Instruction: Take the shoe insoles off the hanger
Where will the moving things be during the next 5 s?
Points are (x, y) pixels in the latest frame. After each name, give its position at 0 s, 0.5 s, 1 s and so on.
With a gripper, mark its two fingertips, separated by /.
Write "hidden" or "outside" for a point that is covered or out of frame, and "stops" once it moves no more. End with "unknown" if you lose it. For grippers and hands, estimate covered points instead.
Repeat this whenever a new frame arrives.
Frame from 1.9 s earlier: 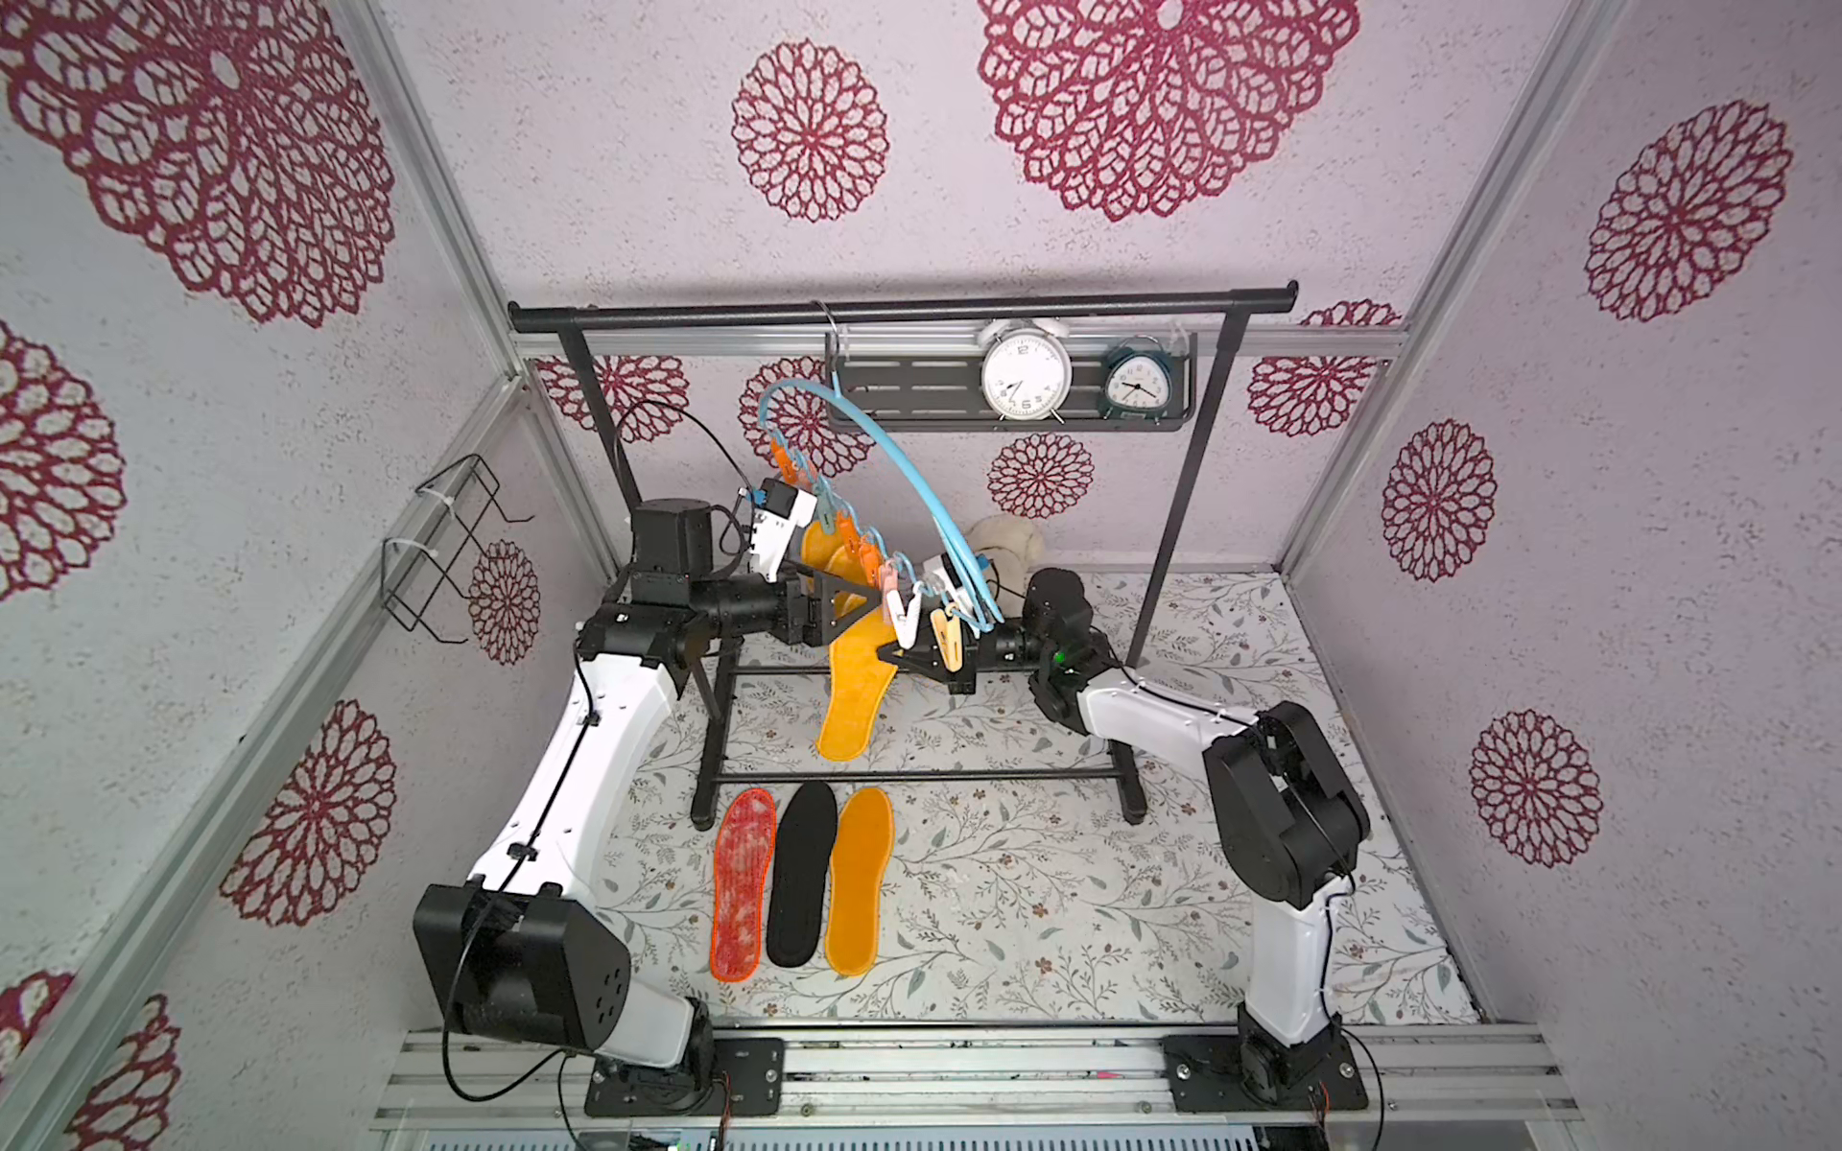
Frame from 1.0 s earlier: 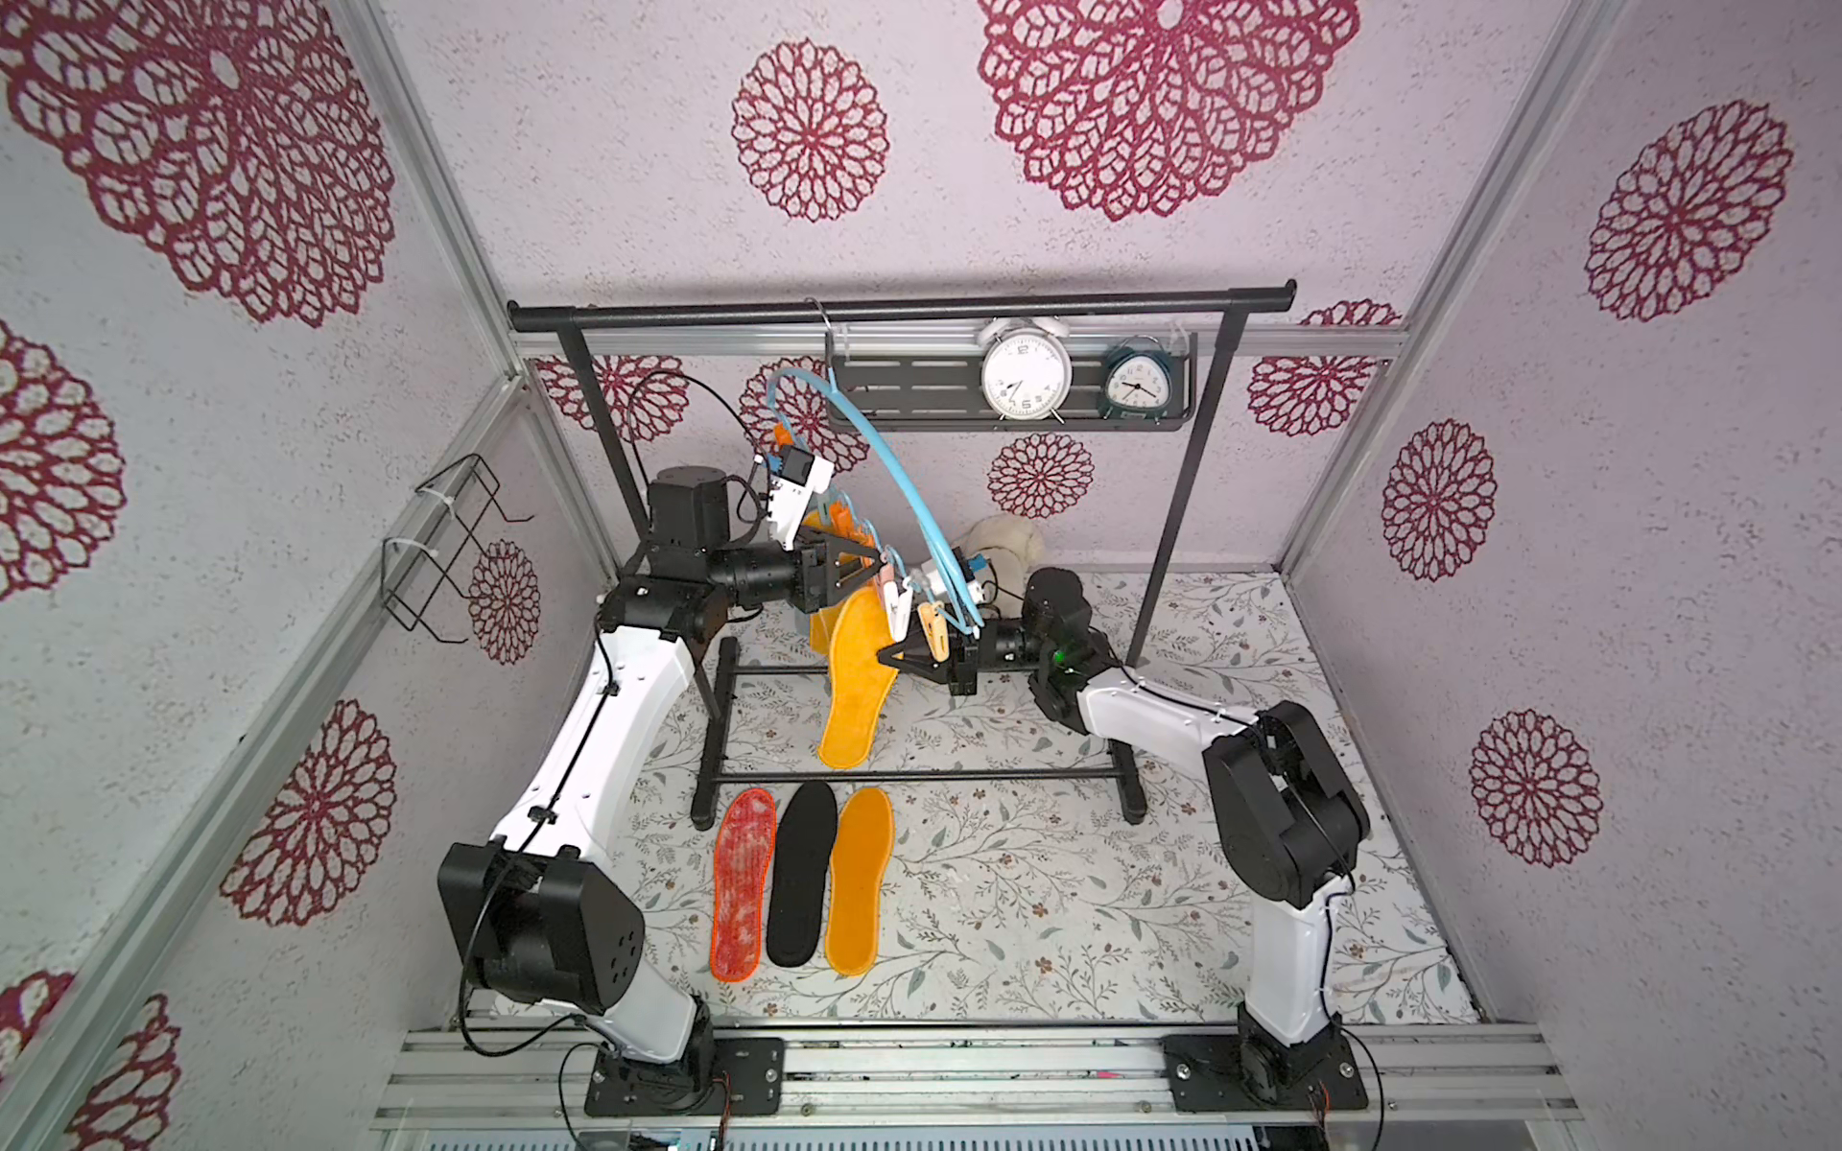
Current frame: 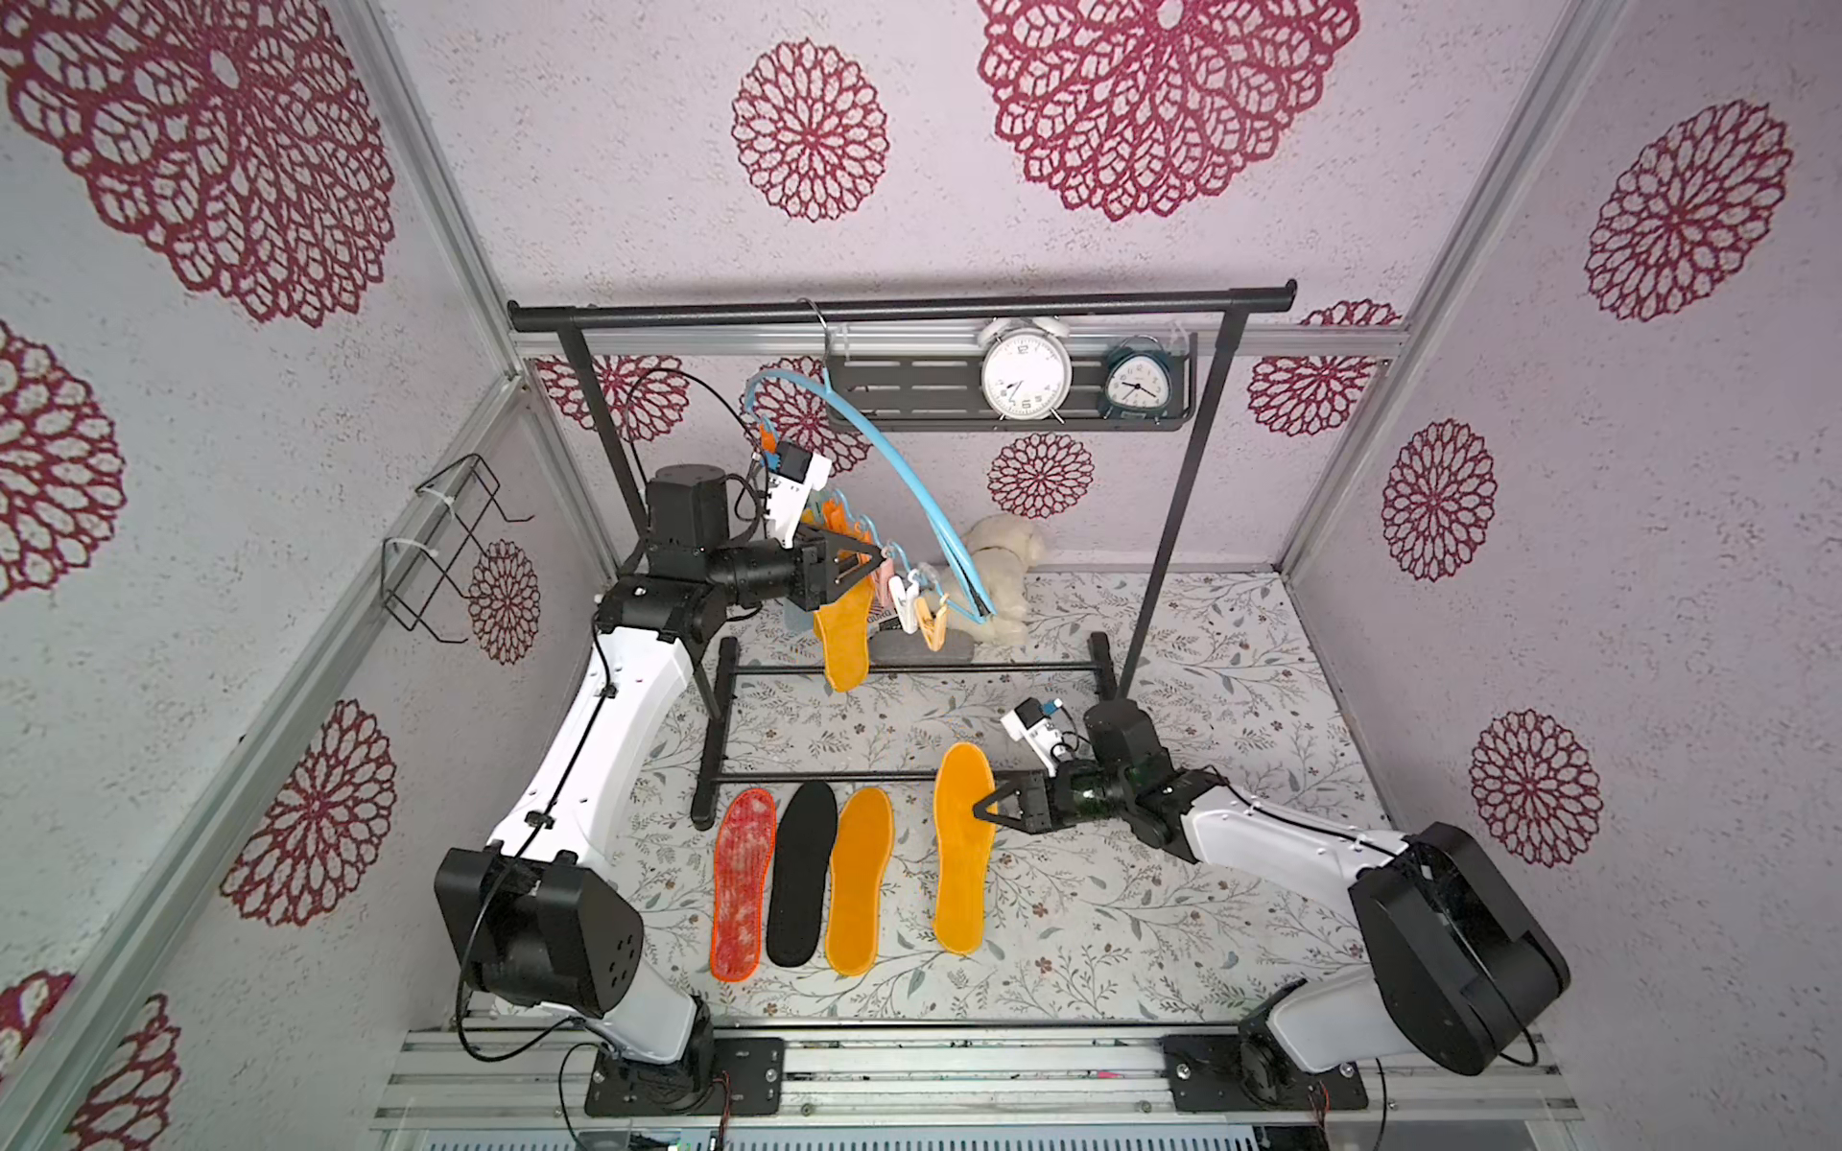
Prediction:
blue clip hanger: (869, 506) (867, 511) (865, 510) (862, 509) (864, 509) (863, 514) (859, 521) (856, 527) (850, 529) stops
orange insole: (961, 846) (928, 867) (917, 882) stops
light grey insole with dark edge: hidden (771, 564) hidden (768, 561) hidden (780, 538) (785, 539) (794, 540) (801, 539) (808, 538) (820, 538)
robot's left gripper: (869, 549)/(881, 554) (864, 554)/(876, 559) (863, 554)/(875, 560) (860, 555)/(873, 560) (845, 561)/(874, 572) (813, 616)/(855, 634) (718, 753)/(782, 767) (698, 775)/(770, 785) stops
robot's right gripper: (976, 812)/(977, 812) (936, 846)/(938, 846) (929, 844)/(946, 851) (974, 820)/(997, 817) (995, 822)/(1016, 809) (998, 814)/(1019, 800) (1005, 825)/(1025, 810) (968, 762)/(985, 744) (897, 624)/(911, 602) (863, 598)/(870, 575) (834, 599)/(834, 597)

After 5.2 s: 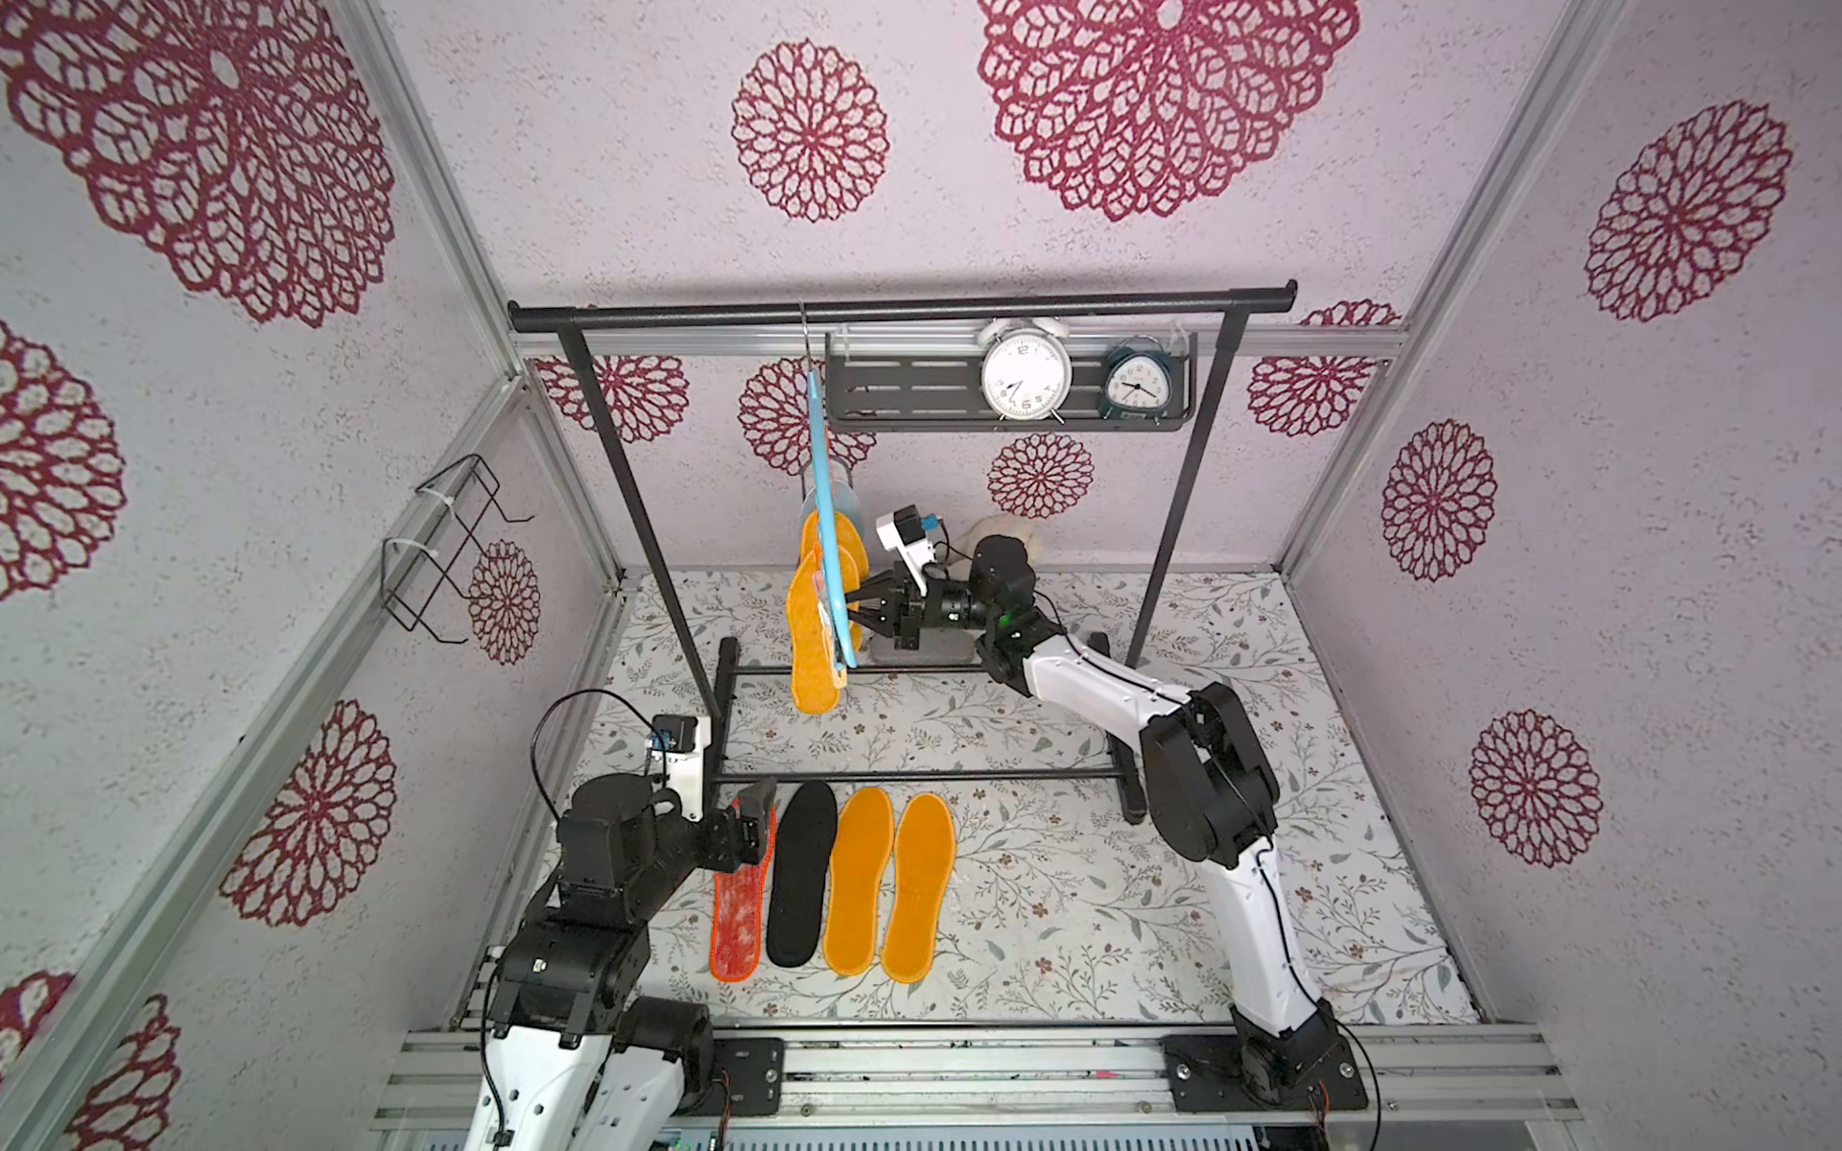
blue clip hanger: (832, 527) (834, 530) (836, 531) (842, 529) (861, 526) (866, 517) (866, 510) (858, 511) (850, 519) (840, 525) (838, 528)
orange insole: (812, 630) (831, 641) (844, 648) (845, 651) (841, 655) (844, 661) (891, 715) (984, 832) (993, 883) stops
pale blue insole: hidden hidden (862, 578) (858, 578) (812, 584) stops
light grey insole with dark edge: (826, 538) (848, 542) (859, 545) (855, 547) (794, 555) (782, 562) (769, 570) (770, 573) (778, 566) stops
robot's left gripper: (702, 774)/(775, 783) (731, 644)/(793, 655) (779, 596)/(822, 609) (825, 582)/(857, 599) (830, 544)/(860, 562) (841, 534)/(852, 540) (838, 526)/(846, 530) (829, 533)/(838, 537) stops
robot's right gripper: (831, 602)/(832, 601) (843, 616)/(843, 615) (856, 619)/(856, 618) (856, 620)/(856, 619) (853, 624)/(852, 623) (853, 627)/(853, 625) (891, 686)/(891, 686) (999, 791)/(1001, 791) (1004, 845)/(1005, 846) (986, 844)/(1005, 855) (1020, 824)/(1052, 826)

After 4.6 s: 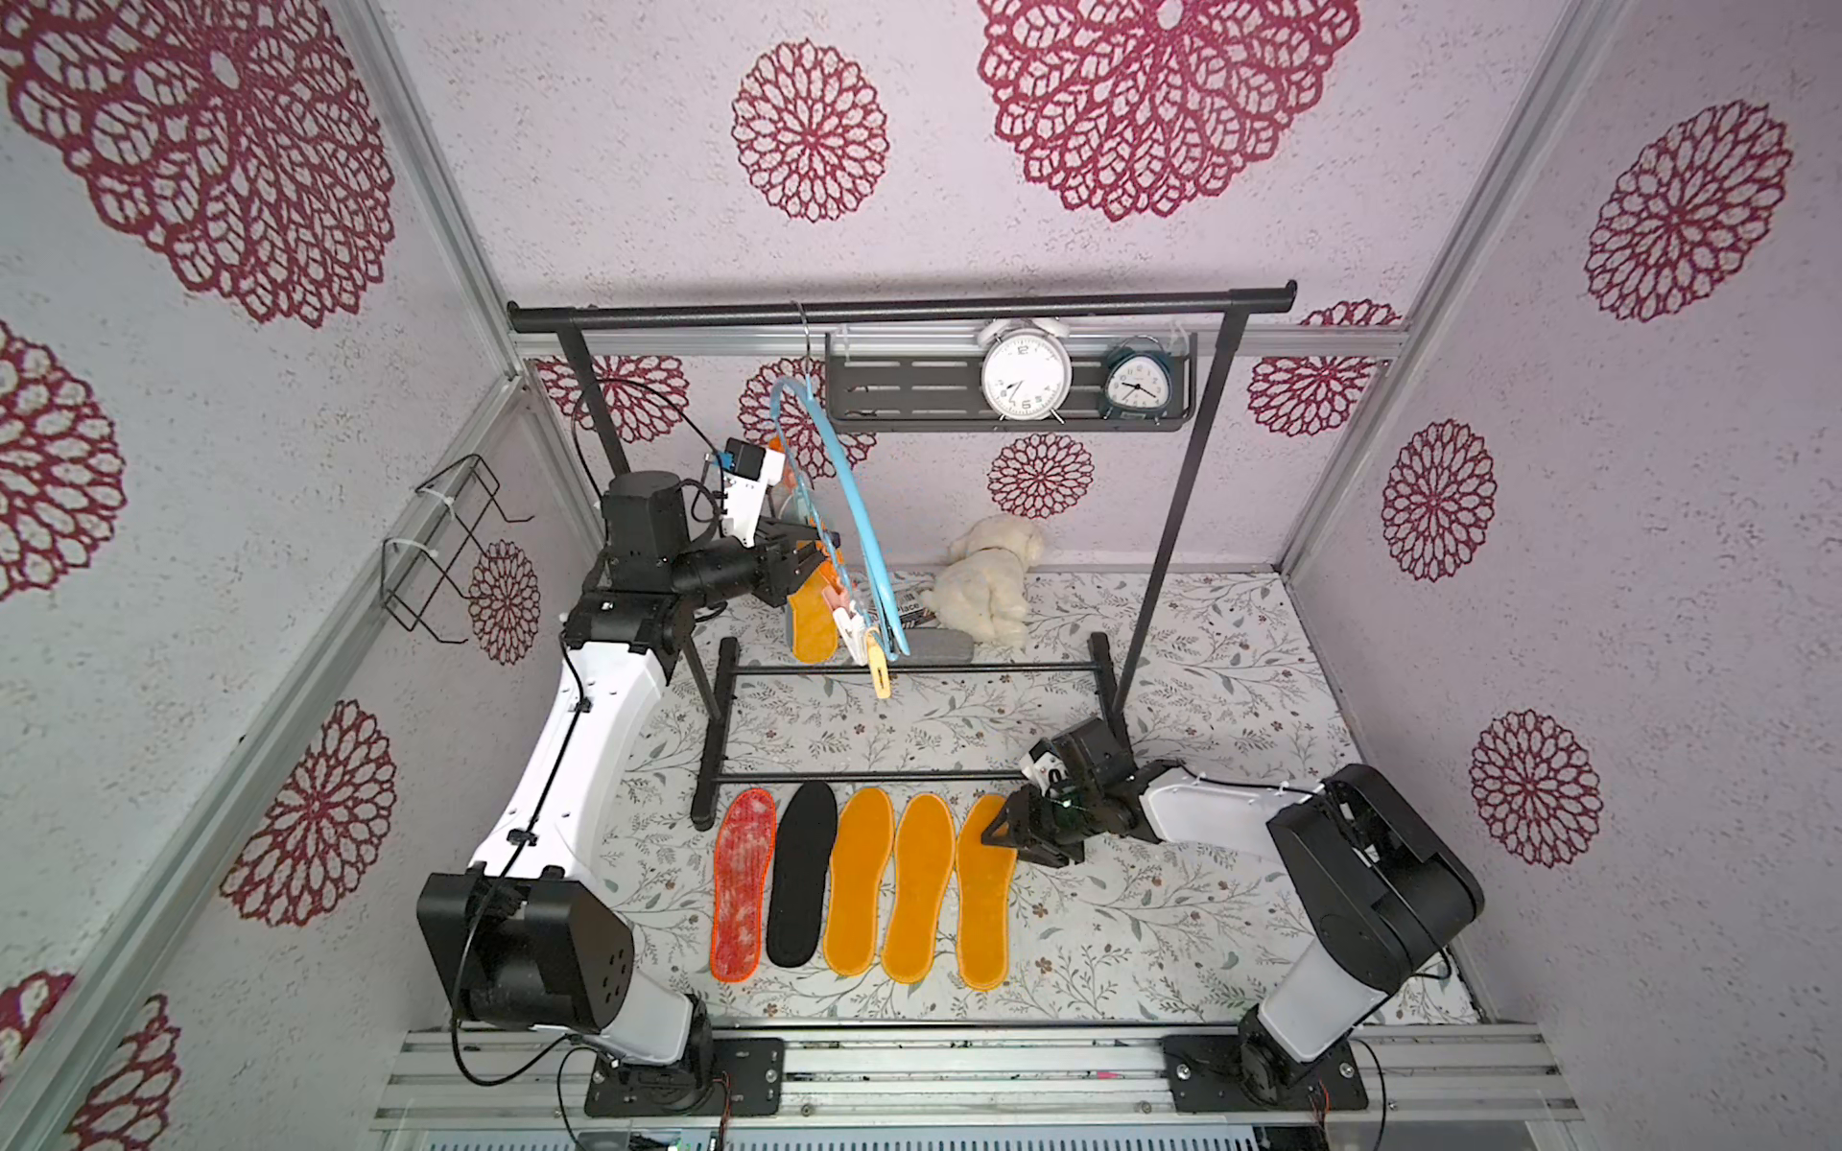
blue clip hanger: (838, 527) (838, 528) (848, 525) (858, 519) (861, 514) (864, 511) (864, 509) (866, 509) (857, 509) (866, 507) (882, 502)
orange insole: (815, 596) (816, 597) (826, 600) (817, 593) (814, 596) (815, 601) (812, 600) (821, 596) (798, 605) (796, 623) (817, 645)
light grey insole with dark edge: (792, 558) (792, 560) (792, 558) (778, 554) (768, 559) (761, 565) (759, 565) (772, 562) (767, 561) (768, 568) (771, 596)
robot's left gripper: (826, 535)/(835, 539) (826, 537)/(835, 541) (814, 542)/(842, 553) (743, 636)/(813, 656) (659, 773)/(745, 775) (668, 775)/(751, 776) (671, 776)/(754, 778) (677, 777)/(759, 780) (681, 777)/(763, 781) (685, 738)/(768, 742) (723, 592)/(793, 595)
robot's right gripper: (984, 840)/(1007, 853) (1022, 808)/(1052, 805) (1021, 774)/(1046, 759) (1023, 780)/(1046, 763) (1040, 812)/(1064, 793) (1009, 790)/(1030, 772) (894, 622)/(909, 605) (843, 573)/(852, 553) (802, 581)/(803, 570) (797, 594)/(797, 593) (820, 617)/(820, 616)

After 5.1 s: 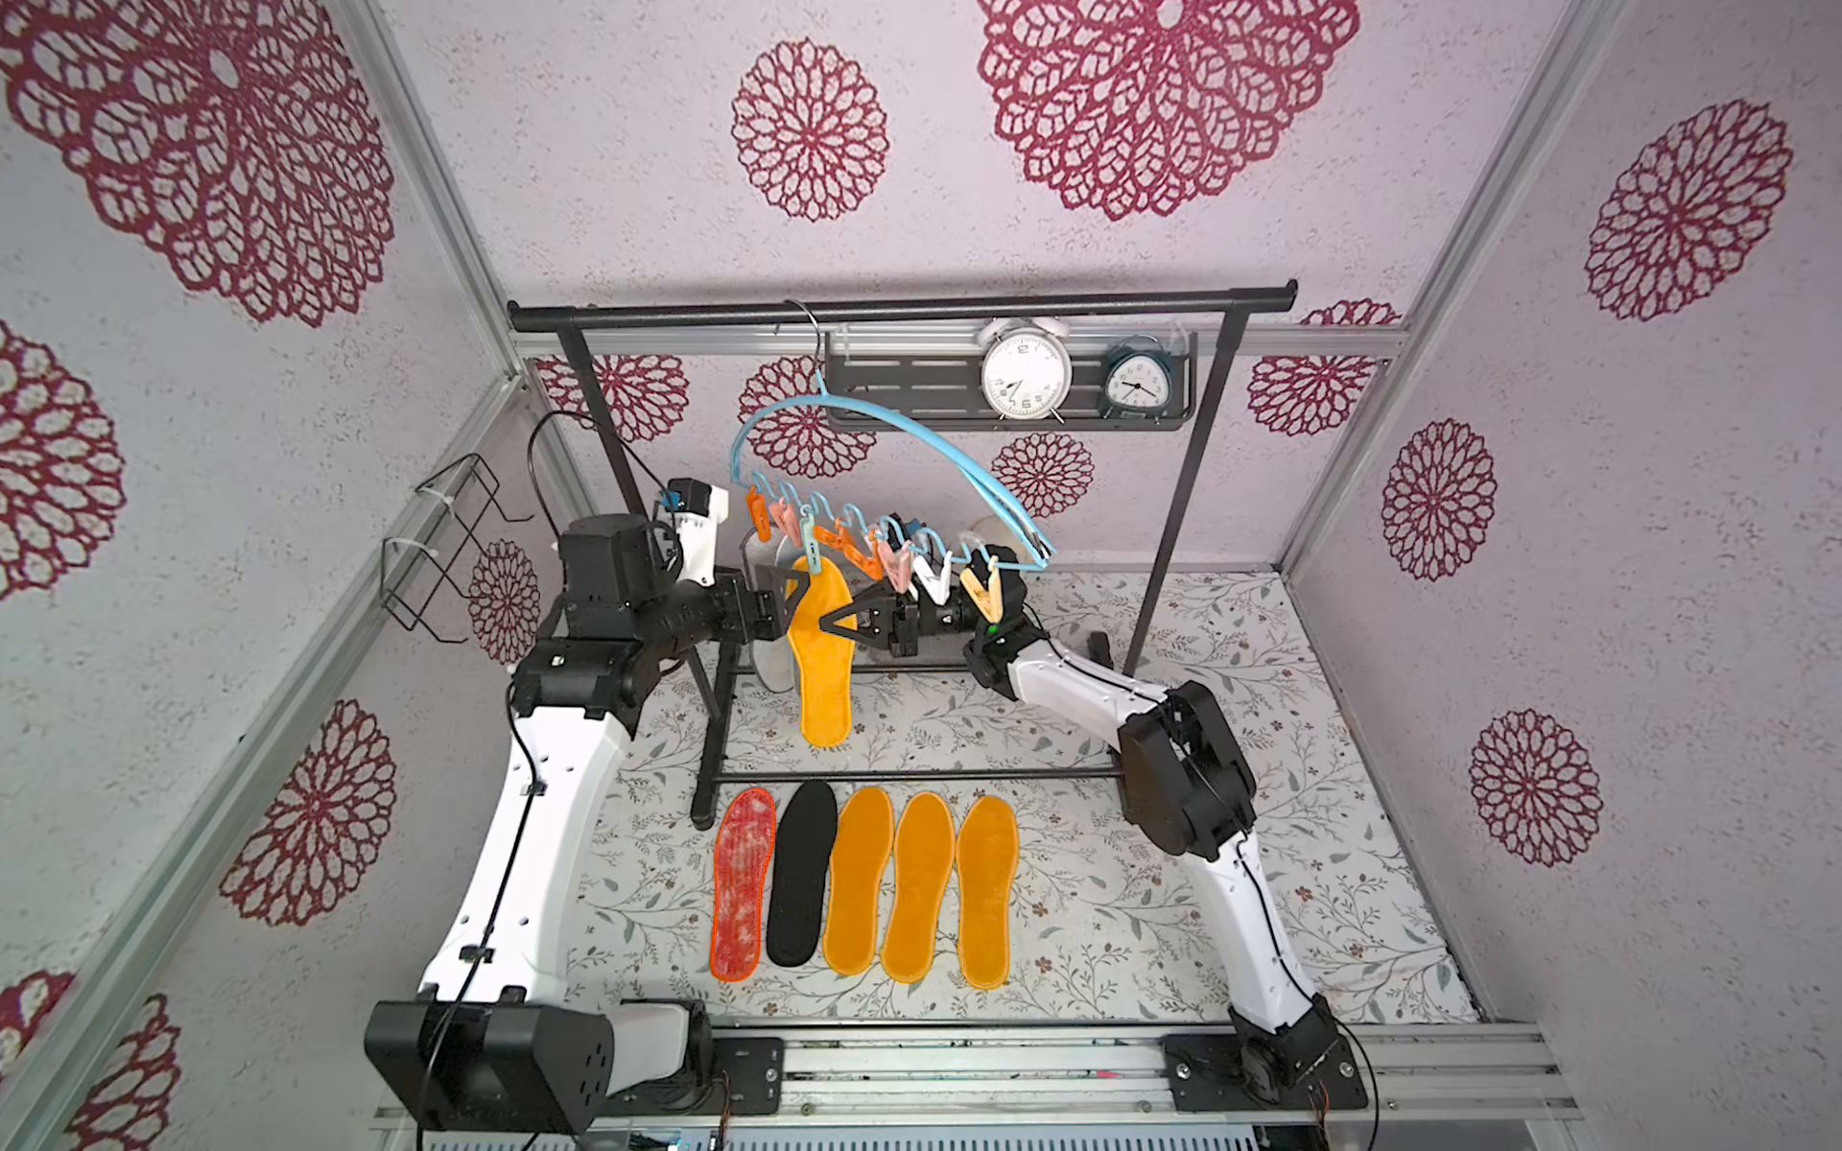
blue clip hanger: (887, 501) (887, 509) (885, 506) (874, 515) (864, 518) (855, 518) (852, 518) stops
orange insole: (823, 650) (825, 657) (827, 662) (844, 680) (981, 740) (1068, 889) (1053, 881) stops
light grey insole with dark edge: (771, 604) (776, 591) (768, 589) (776, 587) (763, 581) (763, 581) (766, 570) (766, 580) (779, 557) stops
robot's left gripper: (740, 575)/(806, 579) (776, 548)/(827, 552) (798, 533)/(825, 535) (805, 526)/(818, 528) (794, 521)/(807, 522) (791, 522)/(804, 523) (790, 523)/(803, 524) (790, 523)/(802, 523) (760, 554)/(815, 558) (695, 744)/(772, 750) (677, 772)/(757, 769)
robot's right gripper: (822, 621)/(822, 621) (827, 625)/(826, 624) (827, 628)/(827, 627) (838, 649)/(839, 648) (981, 709)/(982, 709) (1066, 849)/(1068, 850) (1056, 847)/(1057, 847) (1061, 820)/(1090, 825) (1073, 782)/(1106, 774) (1077, 791)/(1109, 780) (1073, 804)/(1101, 789)

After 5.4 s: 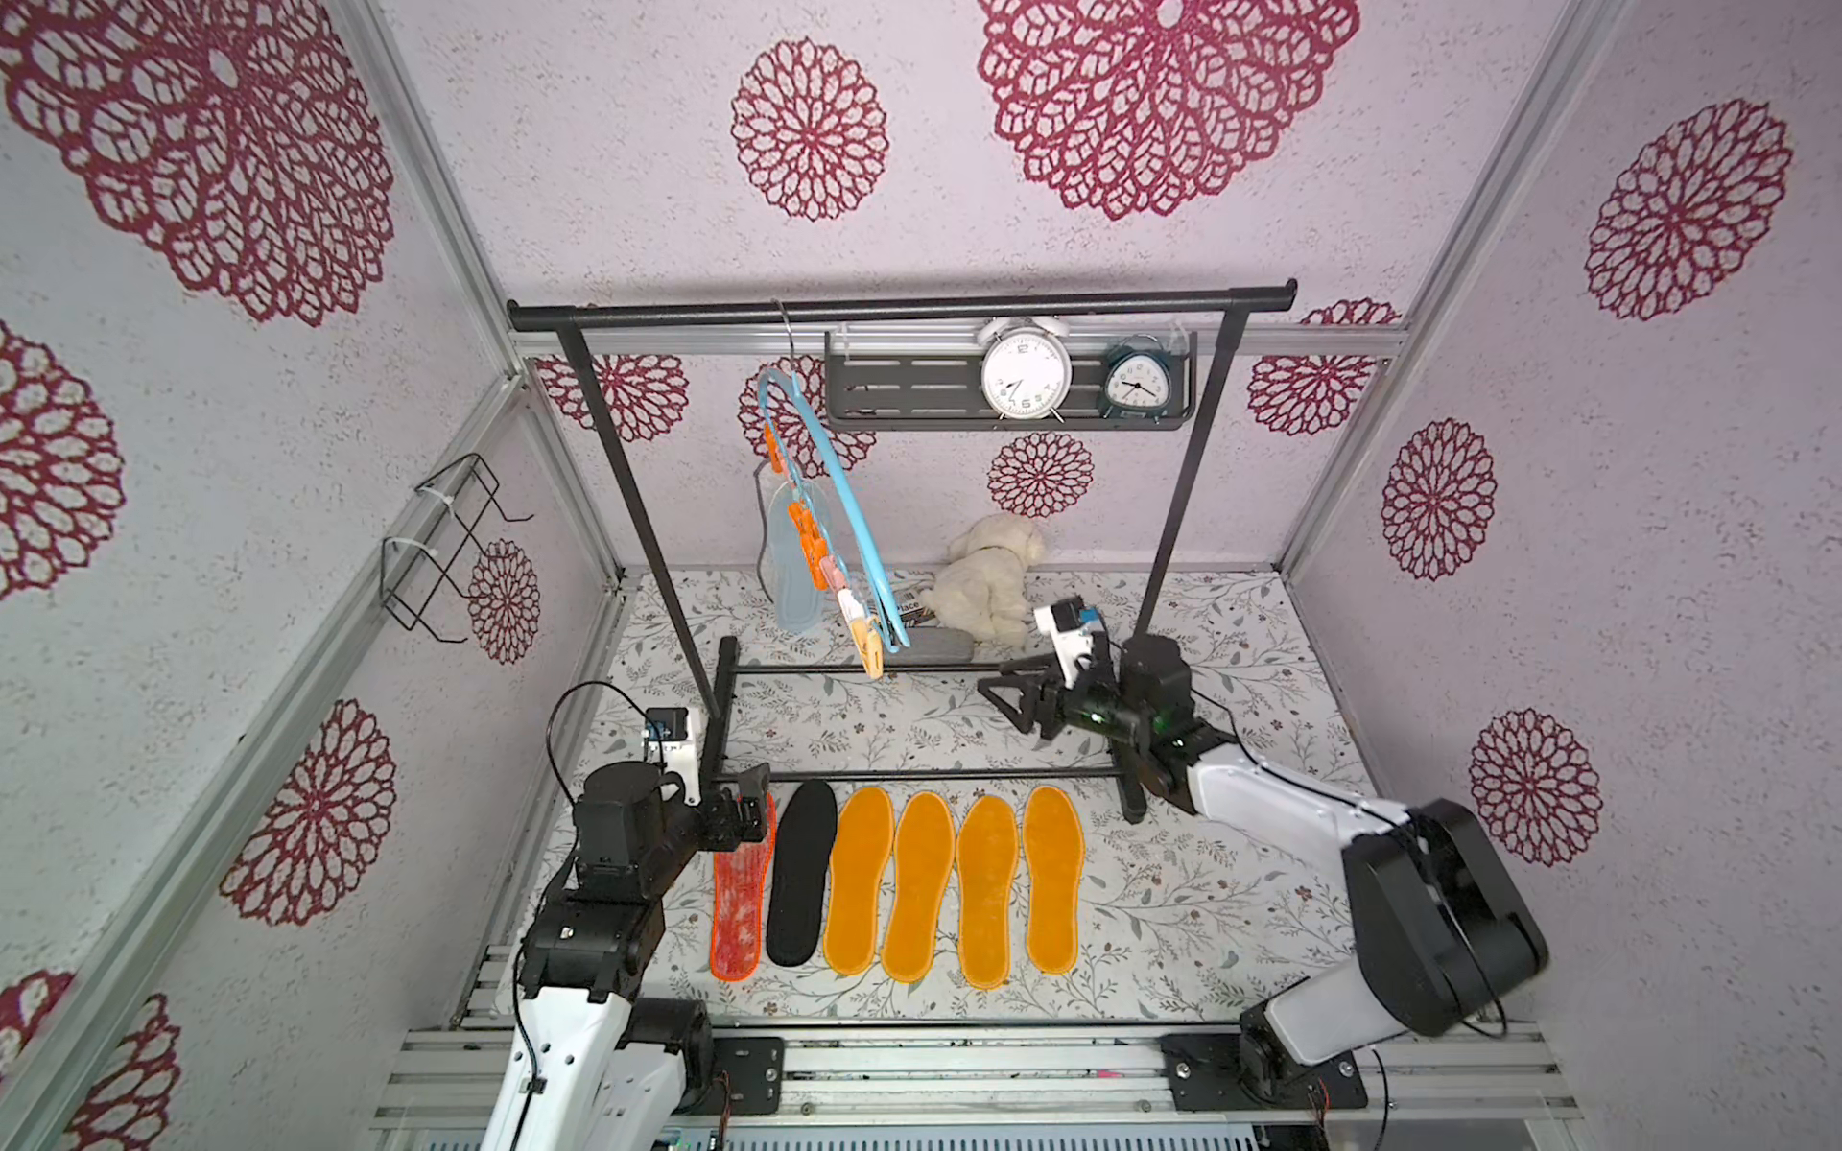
blue clip hanger: (835, 524) (835, 529) (825, 525) (823, 526) (864, 516) (883, 514) (876, 519) (874, 513) (870, 509) (859, 512) (849, 511)
pale blue insole: (792, 567) (799, 574) (791, 578) (784, 594) (797, 623) (809, 646) (810, 653) (814, 655) (888, 686) (1000, 743) (1064, 792)
light grey insole with dark edge: (777, 538) (789, 545) (787, 542) (786, 543) (776, 597) (769, 605) (778, 591) (764, 590) (766, 590) (779, 589) (763, 593)
robot's left gripper: (689, 769)/(769, 771) (699, 773)/(780, 779) (705, 775)/(786, 783) (707, 769)/(788, 777) (702, 642)/(770, 641) (736, 583)/(791, 581) (763, 533)/(806, 532) (786, 519)/(801, 519) (781, 510)/(793, 510) (760, 512)/(772, 511) (749, 516)/(761, 516)
robot's right gripper: (978, 686)/(999, 670) (863, 567)/(878, 550) (808, 566)/(816, 553) (806, 561)/(806, 560) (812, 602)/(812, 602) (821, 613)/(821, 612) (823, 615)/(823, 614) (823, 614)/(823, 613) (872, 675)/(873, 675) (1078, 712)/(1079, 712) (1130, 843)/(1132, 843)

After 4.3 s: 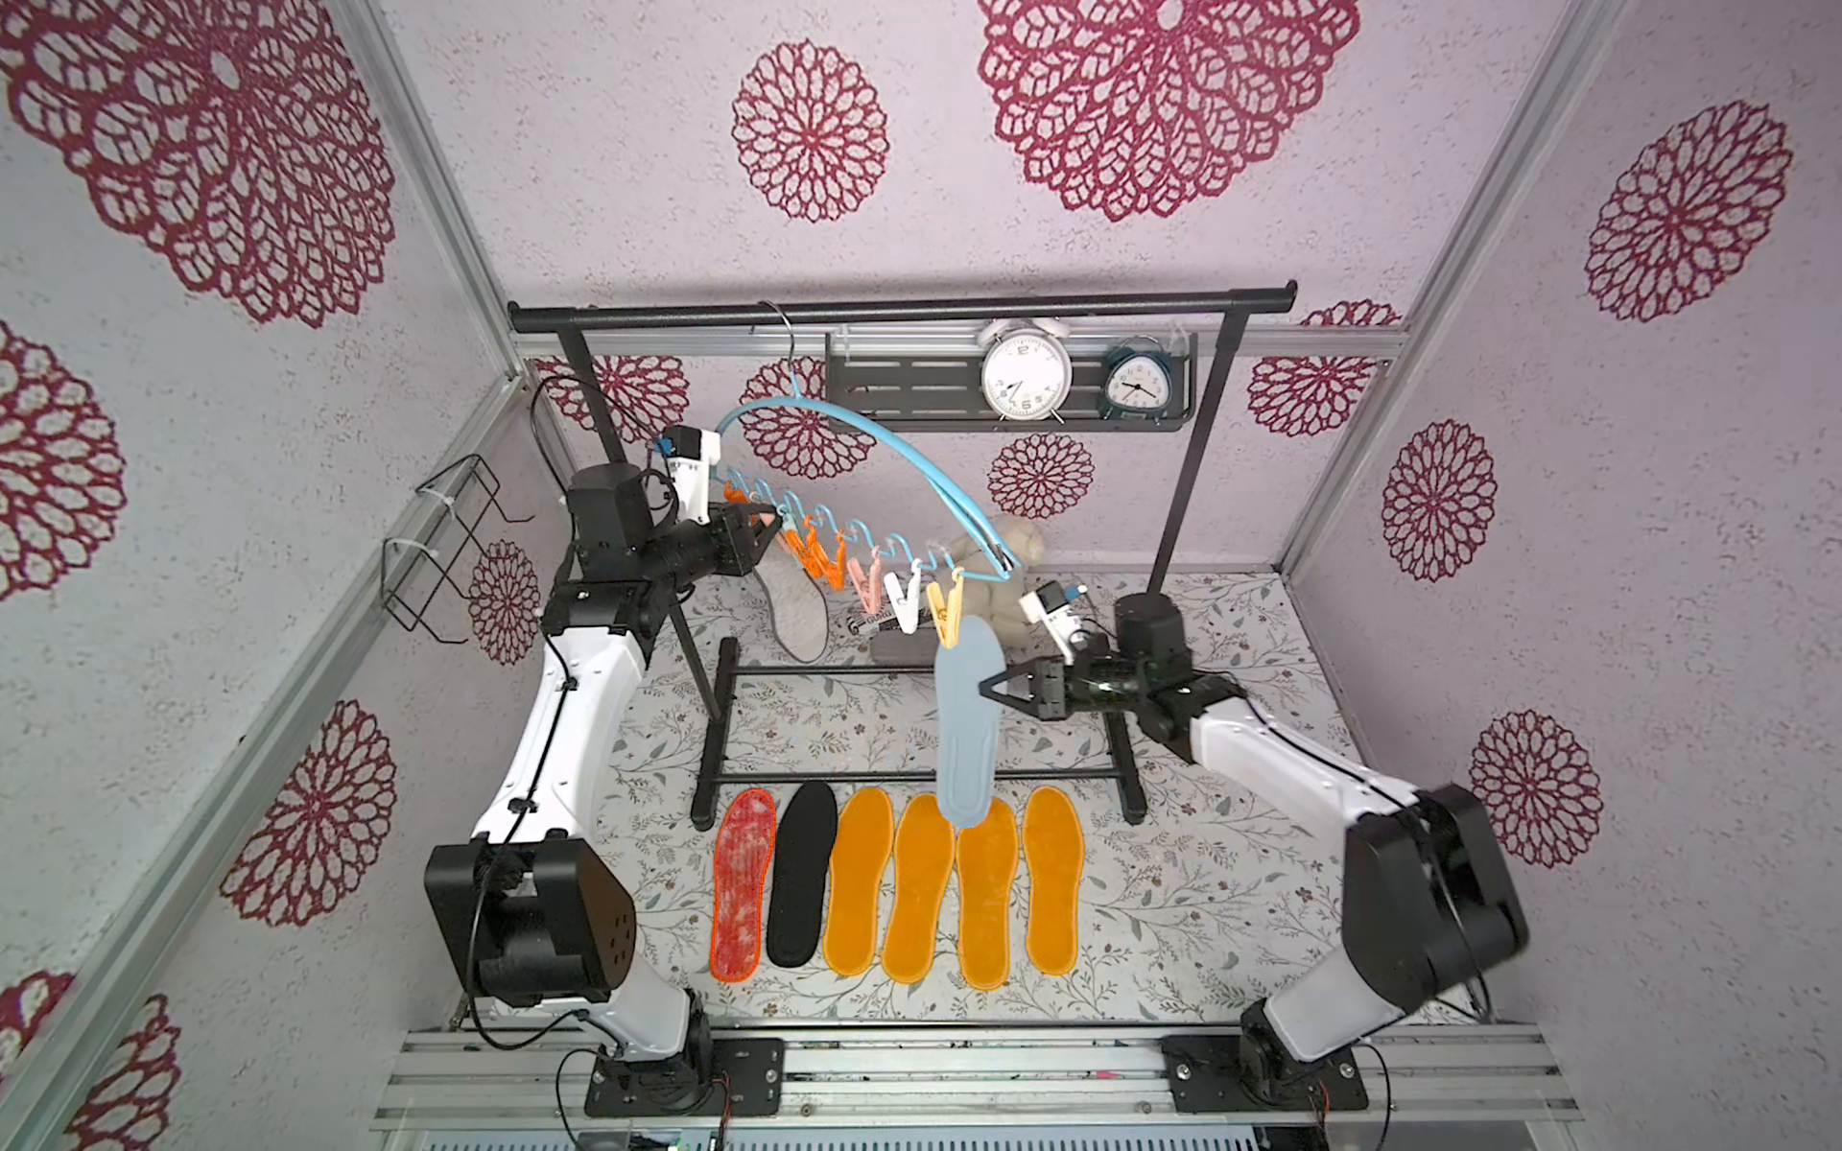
blue clip hanger: (864, 512) (854, 511) (844, 510) (835, 509) (834, 509) (825, 507) (806, 514) (800, 522) (789, 524) (771, 526) (753, 534)
pale blue insole: (970, 719) (1034, 769) (1098, 819) (1163, 869) stops
light grey insole with dark edge: (786, 587) (770, 591) (755, 595) (740, 599) (752, 589) (747, 578) (725, 544) (745, 534) (779, 532) (792, 537) (808, 572)
robot's left gripper: (770, 511)/(781, 511) (753, 514)/(765, 514) (749, 516)/(761, 516) (748, 516)/(760, 516) (747, 517)/(759, 516) (735, 527)/(772, 525) (725, 629)/(772, 628) (718, 756)/(765, 753) (731, 766)/(778, 765) (748, 775)/(795, 777) (756, 778)/(802, 781)
robot's right gripper: (980, 690)/(981, 689) (1109, 804)/(1111, 805) (1147, 845)/(1150, 846) (1178, 838)/(1180, 839) (1197, 762)/(1228, 779) (1095, 726)/(1114, 732) (1029, 717)/(1046, 716) (895, 630)/(914, 618) (811, 544)/(839, 514) (810, 548)/(840, 517) (807, 567)/(808, 565)

